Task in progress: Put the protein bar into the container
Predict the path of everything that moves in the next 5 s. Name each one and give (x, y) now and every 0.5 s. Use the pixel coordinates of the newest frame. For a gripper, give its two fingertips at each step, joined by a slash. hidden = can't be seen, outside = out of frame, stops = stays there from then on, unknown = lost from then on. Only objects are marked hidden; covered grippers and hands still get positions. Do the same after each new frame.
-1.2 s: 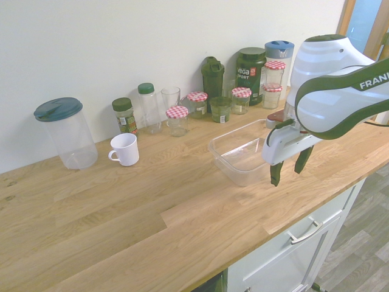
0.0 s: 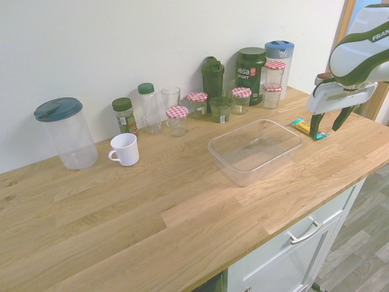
yellow and teal protein bar: (309, 129) (309, 129) (309, 129) (309, 129) (308, 129) (297, 119) (285, 106) (267, 127) (263, 136) (260, 144) (258, 151)
robot gripper: (312, 137)/(334, 130) (306, 128)/(325, 123) (302, 132)/(321, 126) (302, 135)/(318, 130) (303, 134)/(315, 130) (293, 124)/(304, 119) (281, 113)/(292, 108) (263, 133)/(274, 127) (260, 139)/(272, 133) (259, 144)/(271, 138) (258, 150)/(269, 144)

